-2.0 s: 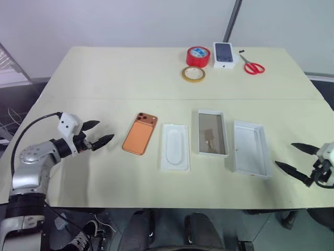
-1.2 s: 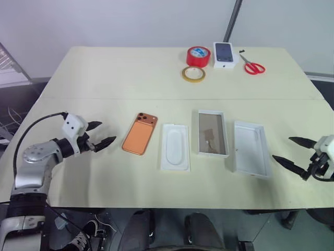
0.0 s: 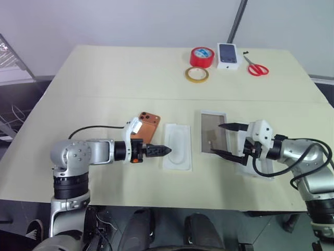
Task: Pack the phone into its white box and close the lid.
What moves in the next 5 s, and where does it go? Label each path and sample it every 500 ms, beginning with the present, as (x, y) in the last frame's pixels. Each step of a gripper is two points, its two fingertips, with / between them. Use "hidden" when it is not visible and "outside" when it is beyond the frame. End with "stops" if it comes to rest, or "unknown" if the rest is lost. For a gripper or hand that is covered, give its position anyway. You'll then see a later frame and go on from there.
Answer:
white insert tray: (176, 147) (176, 147) (178, 147) (182, 147) (180, 137) (178, 115) (183, 113) (193, 123) (196, 134) (194, 136) (193, 138)
white box base: (213, 133) (213, 133) (213, 133) (213, 133) (213, 133) (216, 133) (194, 135) (194, 138) stops
left gripper: (169, 150)/(172, 150) (168, 150)/(171, 149) (171, 151)/(172, 150) (174, 152)/(175, 151) (170, 141)/(171, 140) (168, 120)/(169, 119) (173, 119)/(174, 118) (182, 129)/(183, 128) (189, 132)/(192, 130) (174, 116)/(177, 113) (154, 117)/(157, 113)
right gripper: (218, 125)/(210, 150) (218, 125)/(211, 150) (219, 125)/(211, 148) (220, 123)/(211, 146) (219, 130)/(211, 153) (210, 152)/(208, 155) (187, 153)/(185, 156) (218, 147)/(215, 161) (226, 134)/(221, 147) (199, 126)/(198, 128) (193, 138)/(192, 140)

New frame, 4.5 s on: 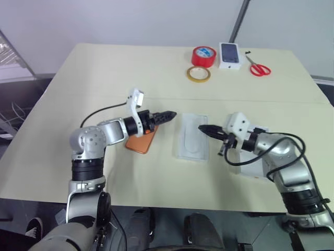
orange phone: (141, 133) (141, 133) (141, 133) (141, 133) (140, 133) (140, 131) (140, 130) (141, 131) (146, 130) (148, 126) (153, 118)
white insert tray: (194, 136) (193, 138) (192, 139) (190, 139) (190, 139) (190, 139) (190, 139) (190, 139) (190, 139) (190, 138) (181, 135)
white box base: (194, 138) (193, 139) (192, 140) (190, 140) (190, 140) (190, 140) (190, 140) (190, 140) (190, 140) (190, 139) (181, 136)
left gripper: (174, 116)/(177, 113) (154, 117)/(157, 113) (134, 117)/(136, 114) (129, 124)/(131, 121) (133, 133)/(136, 129) (142, 135)/(147, 132) (143, 134)/(146, 132) (144, 135)/(145, 134) (149, 134)/(150, 132) (152, 130)/(153, 128) (157, 122)/(158, 120)
right gripper: (199, 126)/(198, 128) (193, 138)/(192, 140) (187, 150)/(186, 151) (169, 131)/(168, 132) (155, 132)/(154, 135) (152, 133)/(151, 136) (152, 133)/(152, 136) (152, 126)/(149, 137) (174, 146)/(174, 160) (187, 157)/(187, 167) (179, 157)/(178, 160)

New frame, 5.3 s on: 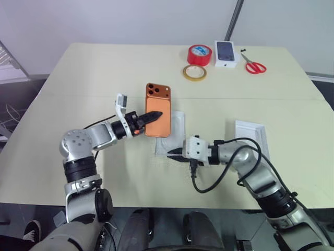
orange phone: (158, 110) (164, 125) (170, 133) (172, 135) (176, 136) (204, 139) (218, 141) (217, 141) (215, 140) stops
white insert tray: (170, 133) (172, 135) (172, 135) (172, 135) (176, 137) (204, 139) (218, 141) (217, 141) (215, 141) stops
white box base: (170, 134) (172, 136) (172, 136) (172, 136) (176, 137) (204, 140) (218, 142) (217, 142) (215, 141) stops
white box lid with orange phone picture: (253, 150) (253, 150) (253, 150) (253, 150) (255, 150) (262, 154) (265, 155) (267, 155) (269, 154) (272, 155) (269, 153)
left gripper: (161, 115)/(163, 113) (168, 129)/(169, 127) (167, 130)/(170, 128) (154, 130)/(157, 127) (156, 134)/(158, 132) (188, 139)/(190, 137) (199, 141)/(201, 140) (187, 137)/(189, 143) (170, 130)/(173, 146) (156, 129)/(159, 152) (159, 130)/(163, 154)
right gripper: (167, 152)/(166, 156) (193, 133)/(190, 150) (193, 130)/(189, 146) (193, 127)/(190, 135) (193, 134)/(192, 137) (220, 139)/(219, 142) (233, 143)/(233, 145) (243, 147)/(237, 152) (254, 150)/(240, 159) (264, 153)/(243, 161) (257, 158)/(252, 157)

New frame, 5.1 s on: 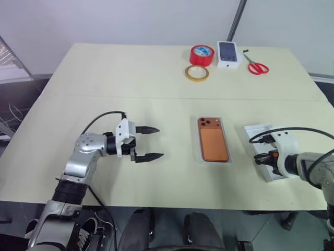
white box lid with orange phone picture: (269, 152) (252, 109) (192, 111) (189, 128) (195, 131) (207, 133) (207, 134) (209, 134) (217, 136) (219, 138) (217, 140)
left gripper: (160, 130)/(164, 154) (160, 126)/(166, 149) (159, 118)/(168, 137) (174, 128)/(177, 134) (188, 132)/(190, 133) (211, 133)/(212, 134) (186, 115)/(187, 116) (193, 127)/(194, 128) (199, 129)/(200, 130) (199, 133)/(201, 134) (200, 134)/(201, 135)
right gripper: (255, 159)/(254, 156) (239, 113)/(237, 111) (189, 117)/(188, 115) (185, 128)/(184, 126) (197, 129)/(195, 127) (237, 127)/(235, 124) (231, 124)/(230, 122) (226, 126)/(225, 123) (232, 129)/(230, 127) (233, 132)/(231, 130) (231, 135)/(230, 133)

